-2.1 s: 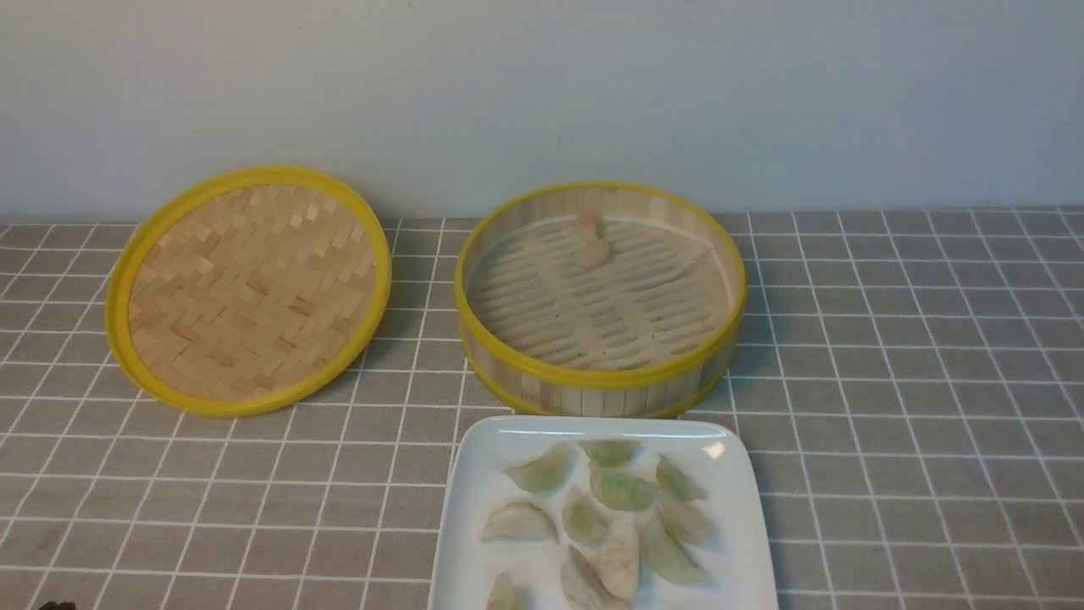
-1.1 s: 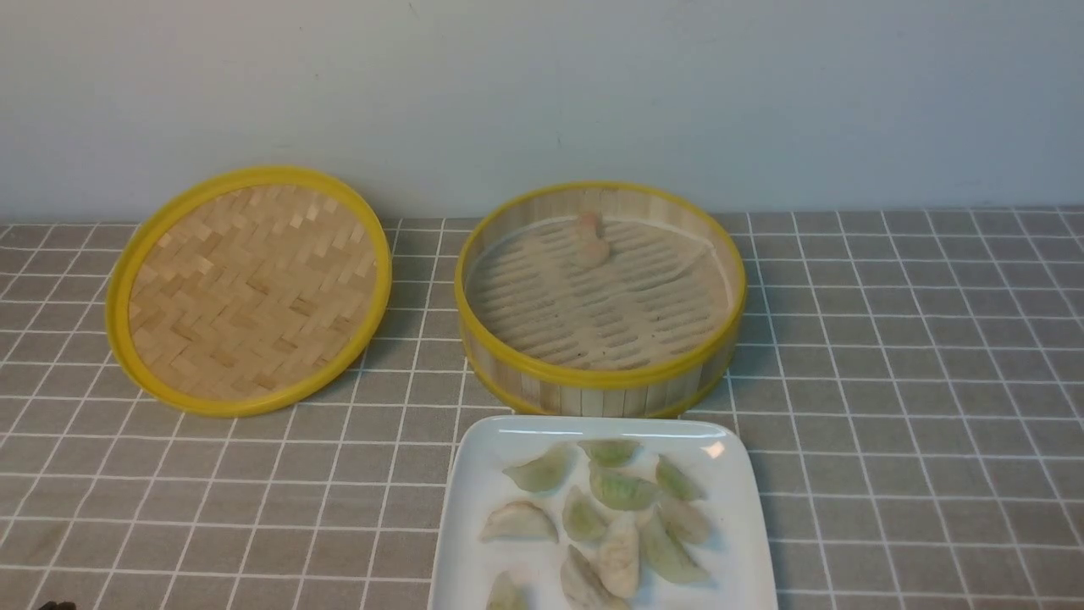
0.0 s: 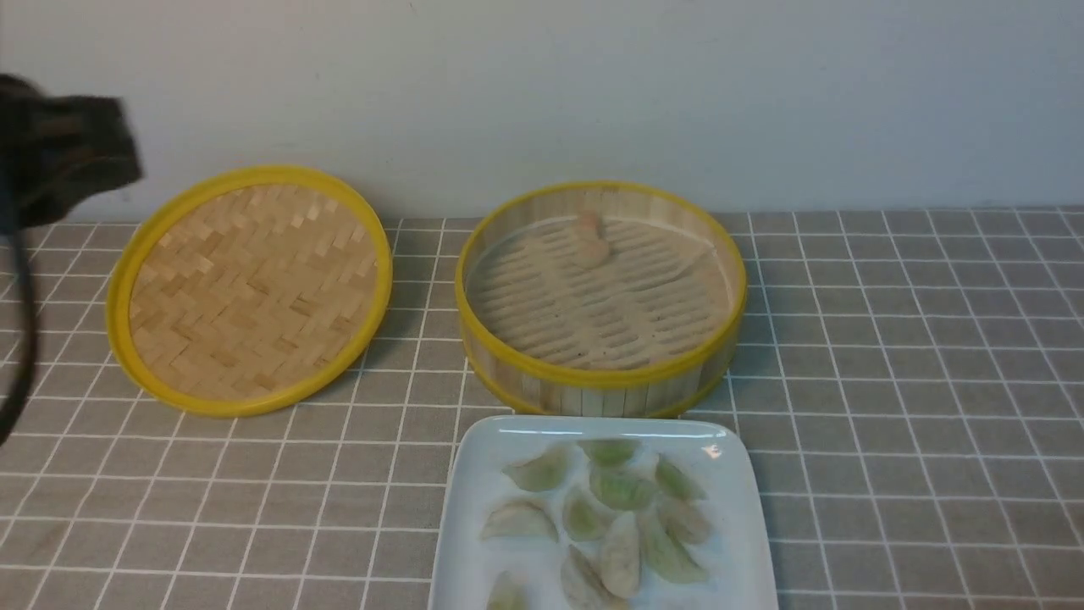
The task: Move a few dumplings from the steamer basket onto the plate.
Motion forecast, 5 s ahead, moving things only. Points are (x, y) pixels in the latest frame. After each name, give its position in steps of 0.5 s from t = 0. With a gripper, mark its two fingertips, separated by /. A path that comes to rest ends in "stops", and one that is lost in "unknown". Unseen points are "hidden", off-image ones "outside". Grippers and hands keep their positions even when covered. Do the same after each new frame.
pink dumpling: (591, 251) (591, 251) (591, 251) hidden hidden (579, 249) (533, 122) (528, 261) (551, 523) (544, 554) (544, 554)
robot's left gripper: (140, 152)/(140, 152) (517, 124)/(517, 124) (584, 228)/(584, 228) (580, 251)/(590, 260) (569, 249)/(596, 277) (579, 262)/(584, 267) (515, 52)/(524, 55) (486, 284)/(495, 287) (536, 512)/(549, 520) (523, 283)/(539, 289) (548, 164)/(548, 164)

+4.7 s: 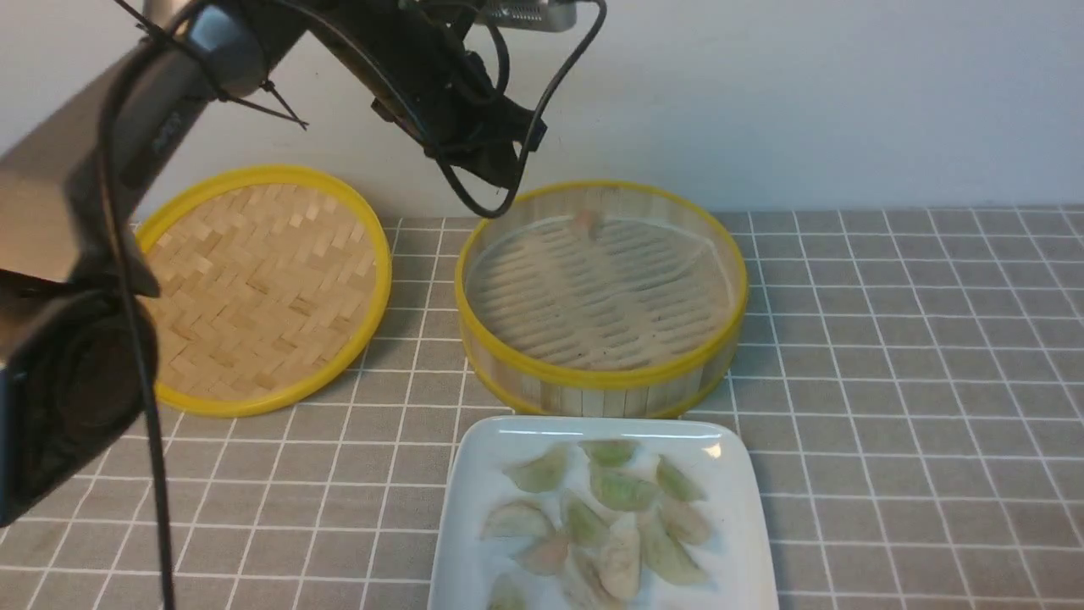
pink dumpling: (588, 225) (588, 225) hidden hidden hidden (574, 222) (564, 219) (564, 219) (564, 219) (551, 219) (542, 219)
yellow-rimmed bamboo steamer basket: (601, 300) (601, 300) (601, 300) (601, 300) (599, 299) (591, 297) (580, 295) (578, 295) (577, 295) (565, 295) (557, 295)
robot's left gripper: (511, 178)/(512, 179) (561, 177)/(563, 179) (574, 200)/(597, 220) (565, 216)/(588, 235) (521, 244)/(521, 244) (499, 217)/(500, 217) (482, 203)/(483, 203) (496, 254)/(497, 254) (473, 280)/(473, 280) (445, 269)/(445, 269) (478, 233)/(478, 233)

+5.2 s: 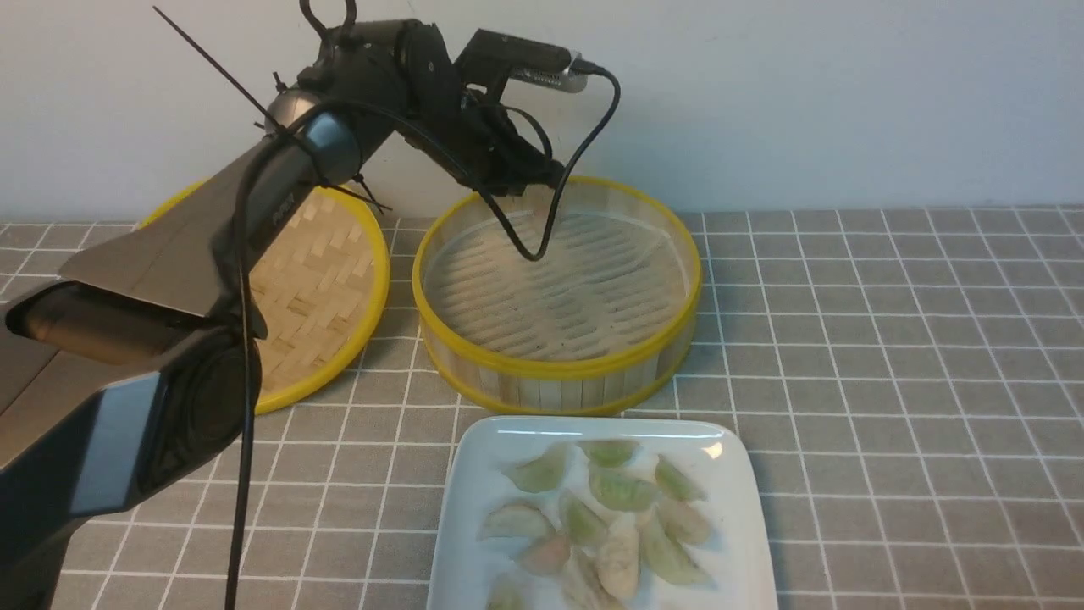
pink dumpling: (542, 219) hidden hidden hidden hidden (532, 144) (522, 136) hidden (611, 577) stops
robot's left gripper: (519, 184)/(519, 185) (531, 194)/(537, 196) (530, 199)/(560, 208) (533, 206)/(563, 213) (537, 214)/(550, 219) (516, 123)/(531, 129) (490, 159)/(507, 166) (559, 494)/(576, 507) (576, 522)/(619, 554) (617, 356)/(618, 356) (282, 138)/(282, 138)

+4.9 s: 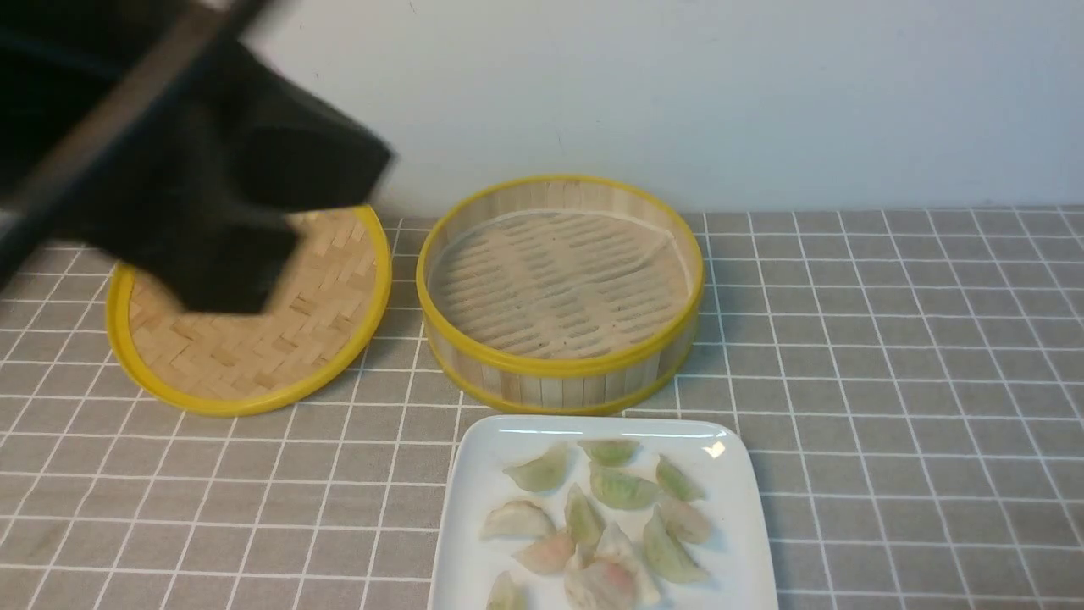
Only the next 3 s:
robot's left gripper: (366, 164)/(367, 165) outside outside outside outside stops

